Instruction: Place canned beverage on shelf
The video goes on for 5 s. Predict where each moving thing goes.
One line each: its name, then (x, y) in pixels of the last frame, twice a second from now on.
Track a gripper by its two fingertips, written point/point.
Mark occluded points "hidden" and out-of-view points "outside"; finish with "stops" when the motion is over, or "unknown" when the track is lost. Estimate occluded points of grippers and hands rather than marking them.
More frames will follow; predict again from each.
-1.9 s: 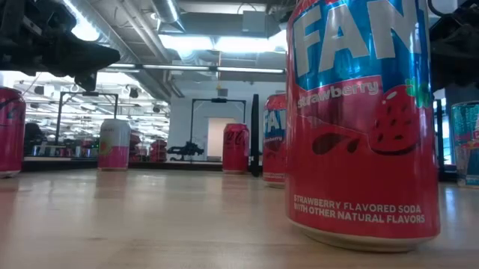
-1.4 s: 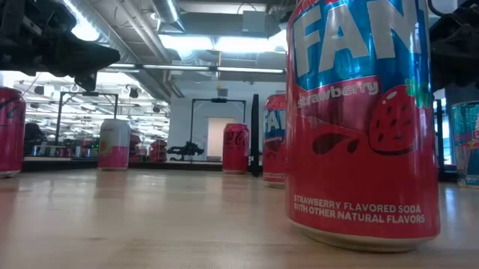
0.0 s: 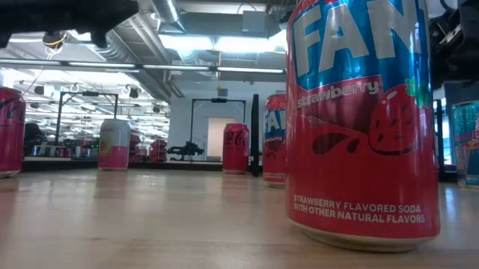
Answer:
red strawberry Fanta can: (287, 140) (287, 140) (287, 140) (287, 140) (287, 140) (287, 140) (288, 140) (296, 126) (303, 101) (299, 77) (289, 82)
robot's left gripper: (142, 8)/(141, 7) outside (255, 8)/outside (285, 32)/(295, 13) (287, 75)/(299, 63) (287, 85)/(300, 71) (287, 118)/(299, 110) (292, 120)/(301, 113) (306, 64)/(316, 56) (287, 57)/(298, 50) (282, 72)/(292, 66)
robot's right gripper: (374, 64)/(373, 65) (374, 59)/(373, 60) (382, 56)/(381, 57) (383, 58)/(382, 59) (383, 60)/(382, 61) (383, 65)/(382, 66) (383, 64)/(382, 64) (383, 64)/(382, 65) (383, 65)/(382, 65) (380, 67)/(379, 67) (379, 67)/(379, 68)

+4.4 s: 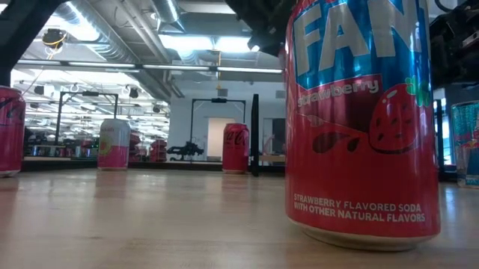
red strawberry Fanta can: (301, 78) (290, 75) (289, 112) (280, 126) (280, 128) (280, 129) (275, 130) stops
robot's left gripper: (292, 57)/(303, 50) (282, 63)/(292, 56) (285, 100)/(294, 95) (277, 114)/(286, 111) (278, 116)/(288, 114) (280, 113)/(291, 110) (272, 112)/(284, 113) (275, 97)/(288, 99) (244, 72)/(256, 67) (222, 96)/(235, 91) (225, 105)/(232, 95)
robot's right gripper: (381, 66)/(381, 66) (379, 66)/(379, 67) (379, 73)/(379, 73) stops

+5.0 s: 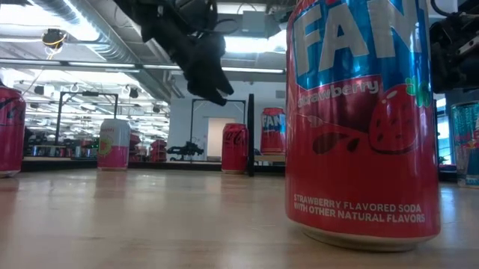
robot's left gripper: (225, 105)/(232, 95) (218, 106)/(227, 105) (218, 111)/(228, 106) (177, 102)/(186, 100) (145, 86)/(155, 76) (173, 63)/(178, 41) (243, 59)/(234, 21) (323, 18)/outside (338, 40)/outside (355, 53)/outside (369, 65)/outside

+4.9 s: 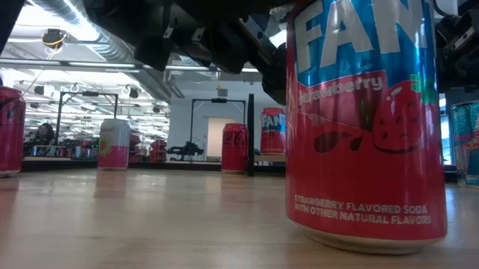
red strawberry Fanta can: (364, 117) (364, 120) (329, 95) (301, 78) (294, 91) (296, 116) (297, 137) (295, 142) stops
robot's left gripper: (370, 62)/outside (364, 77)/(359, 38) (326, 64)/(330, 41) (305, 53)/(309, 40) (292, 66)/(292, 54) (296, 97)/(296, 87) (300, 115)/(302, 105) (300, 111)/(305, 101) (274, 93)/(275, 82) (241, 135)/(237, 125) (247, 120)/(241, 108)
robot's right gripper: (378, 74)/(378, 74) (378, 74)/(378, 74) (375, 76)/(375, 76) (373, 74)/(373, 74) (372, 77)/(372, 78) (369, 82)/(369, 82) (359, 83)/(359, 83) (362, 73)/(355, 83) (344, 60)/(335, 75) (296, 39)/(294, 57) (285, 77)/(282, 91)

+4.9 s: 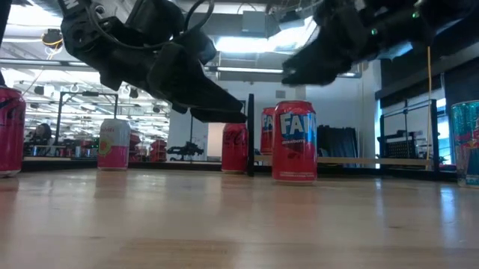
red strawberry Fanta can: (294, 143) (294, 143) (292, 140) (288, 119) (279, 112) (273, 125) stops
robot's right gripper: (282, 68)/(282, 85) (290, 102)/(288, 109) (283, 126)/(282, 128) (280, 87)/(287, 90) (271, 98)/(280, 102) (264, 113)/(274, 115) (263, 118)/(274, 119) (279, 94)/(290, 98) (358, 80)/(365, 91) (423, 103)/(438, 104) (449, 108)/(466, 106)

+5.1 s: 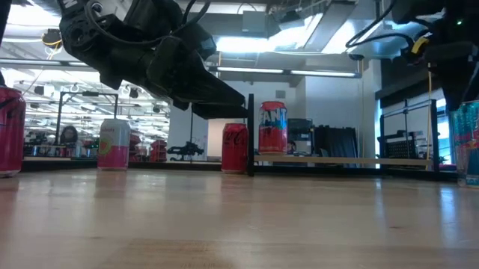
slim blue Red Bull can: (472, 144) (472, 144) (446, 127) (396, 128) (346, 128) (305, 129) stops
robot's left gripper: (249, 115)/(243, 101) (249, 115)/(243, 102) (249, 115)/(243, 101) (249, 115)/(243, 101) (249, 114)/(242, 99) (249, 114)/(242, 99) (248, 115)/(241, 101) (248, 114)/(240, 100) (246, 121)/(237, 107) (223, 130)/(218, 118) (154, 95)/(150, 67)
robot's right gripper: (452, 111)/(469, 108) (471, 121)/(478, 117) (443, 102)/(443, 103) (355, 72)/(356, 72) (318, 100)/(320, 101) (304, 111)/(306, 112) (302, 111)/(304, 111) (303, 110)/(305, 108) (321, 78)/(323, 82) (325, 63)/(324, 70) (309, 37)/(299, 49)

